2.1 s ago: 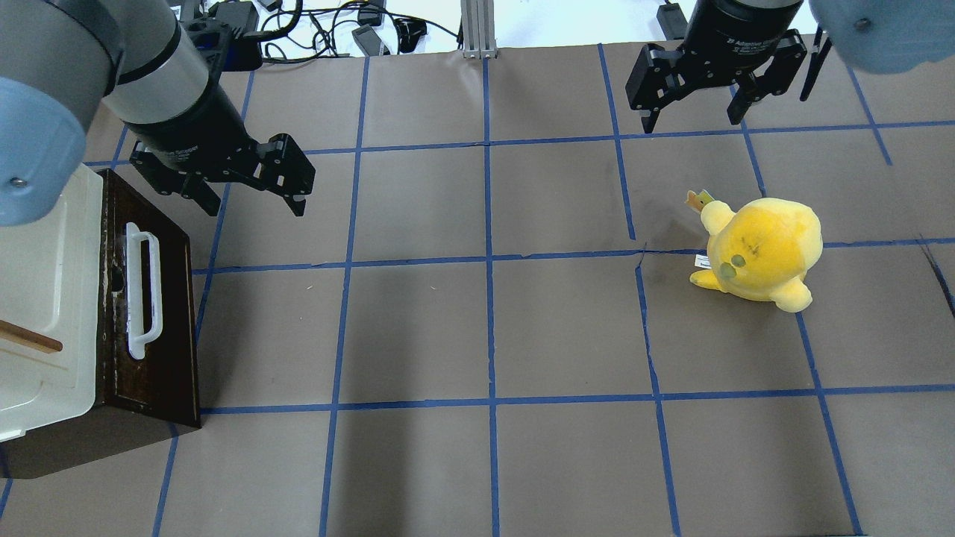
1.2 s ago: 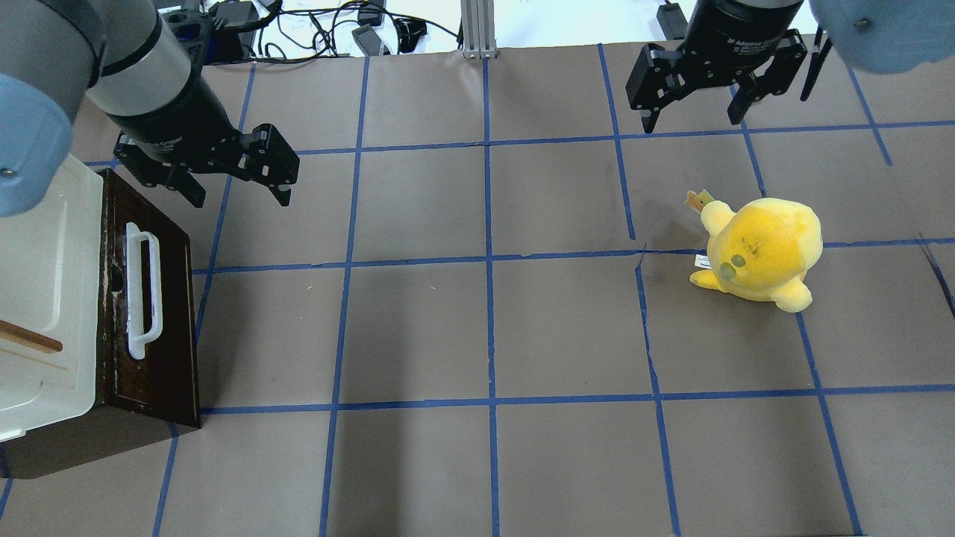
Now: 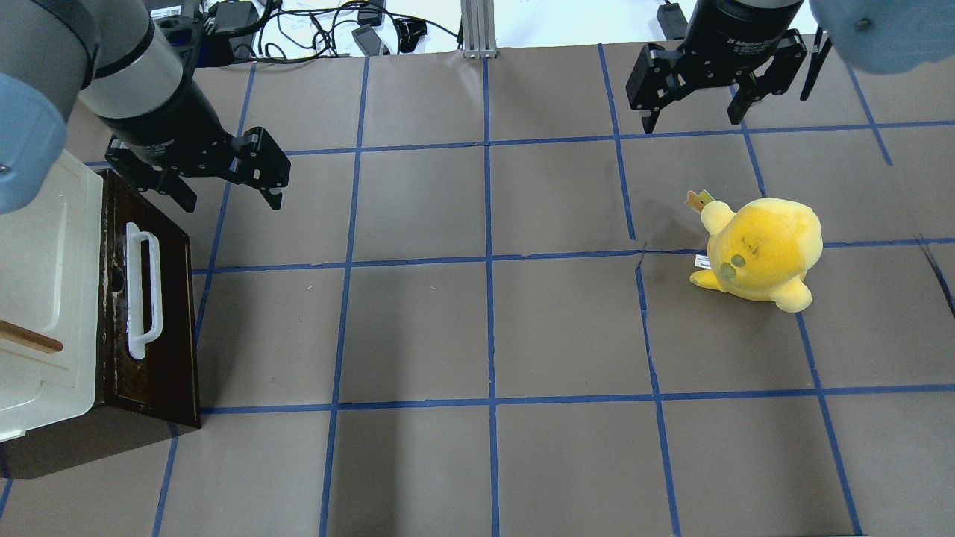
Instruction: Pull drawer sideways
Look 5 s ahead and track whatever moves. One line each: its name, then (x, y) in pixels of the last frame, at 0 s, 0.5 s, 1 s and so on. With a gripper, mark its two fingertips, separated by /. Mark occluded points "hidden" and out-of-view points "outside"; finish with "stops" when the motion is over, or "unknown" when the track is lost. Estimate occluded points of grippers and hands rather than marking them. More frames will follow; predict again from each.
robot's left gripper: (200, 206)/(277, 203) (201, 212)/(278, 210) (188, 219)/(263, 221) (185, 227)/(256, 231) (169, 226)/(236, 239) (153, 220)/(218, 239) (149, 234)/(212, 248) (142, 247)/(202, 260) (135, 259)/(187, 268) (145, 266)/(188, 272) (143, 271)/(183, 277)

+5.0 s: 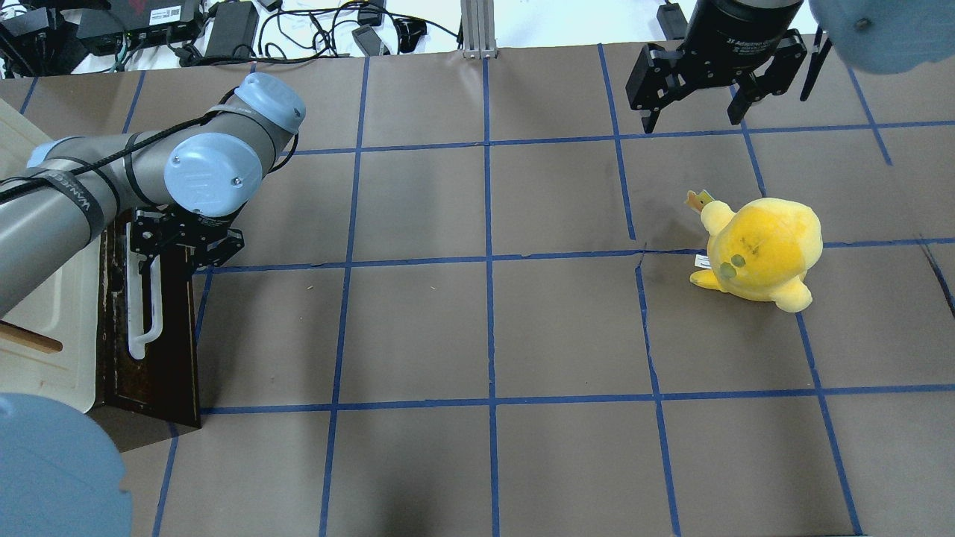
robot's left gripper: (143, 270)/(183, 276) (144, 275)/(181, 281) (144, 280)/(179, 286) (146, 283)/(174, 287) (143, 284)/(168, 288) (145, 285)/(164, 288) (145, 285)/(163, 288) (148, 284)/(160, 286) (151, 282)/(163, 284) (158, 283)/(170, 285) (160, 281)/(172, 283)

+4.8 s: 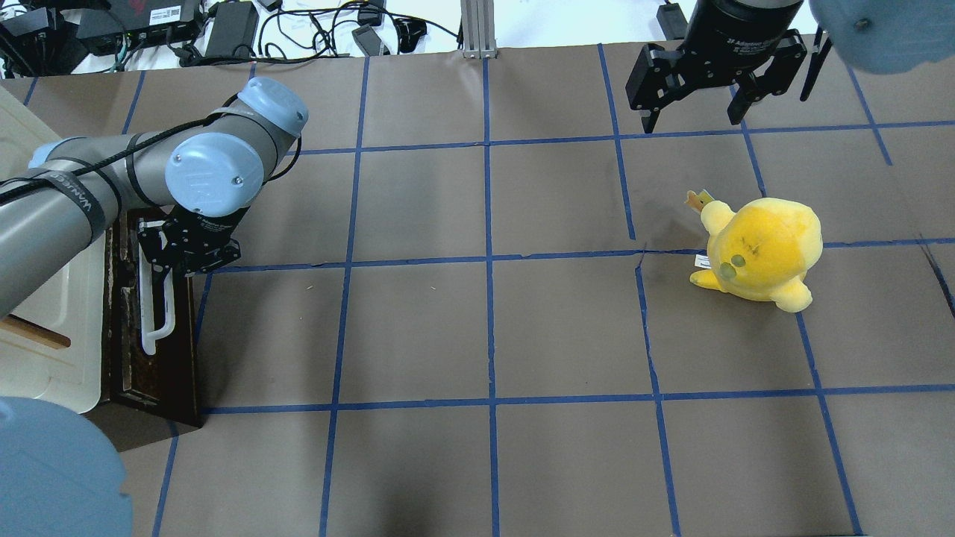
wooden drawer with white handle: (88, 291) (91, 291) (96, 290) (94, 289) (93, 291) (99, 290) (107, 290) (115, 289) (122, 289) (130, 288) (137, 288)
robot's left gripper: (160, 282)/(172, 284) (162, 280)/(174, 282) (168, 277)/(180, 279) (167, 276)/(179, 278) (164, 277)/(176, 279) (170, 276)/(182, 278) (183, 271)/(195, 273) (189, 272)/(201, 275) (197, 271)/(209, 274) (205, 267)/(217, 269) (212, 266)/(223, 268)

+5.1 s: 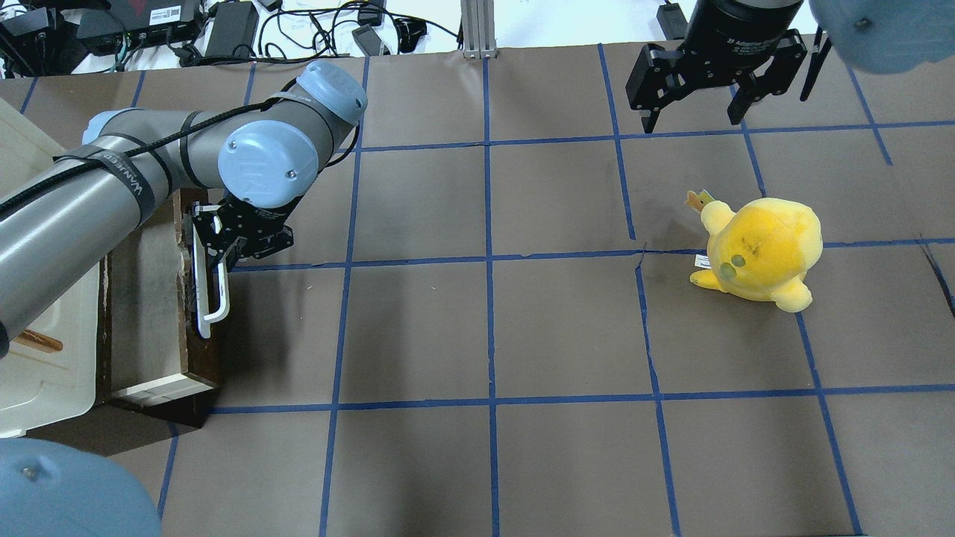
wooden drawer with white handle: (139, 288) (144, 287) (150, 286) (156, 286) (163, 285) (169, 284) (175, 284) (181, 283) stops
robot's left gripper: (213, 265)/(225, 267) (220, 262)/(231, 264) (226, 258)/(237, 260) (233, 255)/(244, 258) (241, 253)/(252, 256) (246, 250)/(257, 253) (252, 251)/(263, 253) (254, 246)/(276, 251) (249, 232)/(313, 241) (271, 192)/(343, 188) (235, 159)/(311, 157)

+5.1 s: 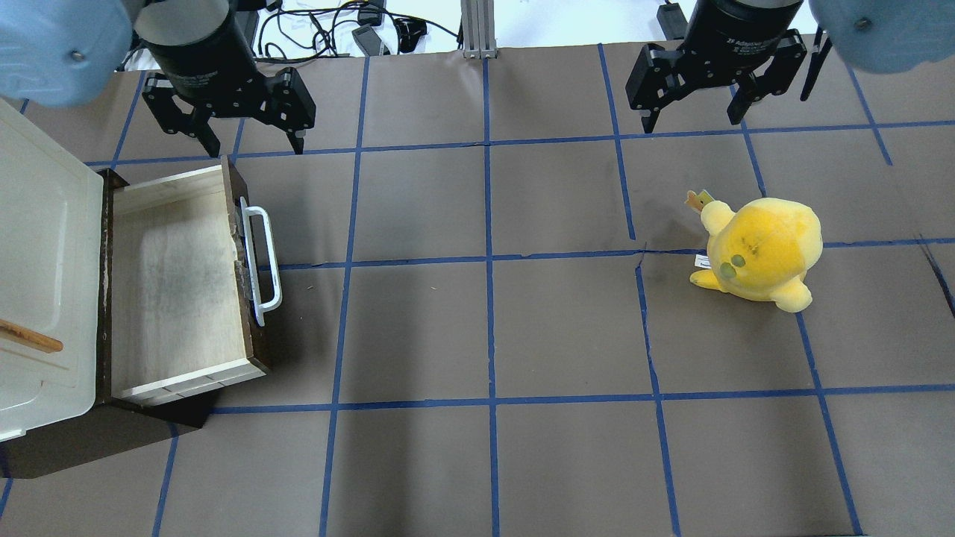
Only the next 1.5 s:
robot's left gripper: (224, 155)/(300, 151) (185, 154)/(262, 148) (175, 154)/(251, 151) (180, 159)/(254, 155)

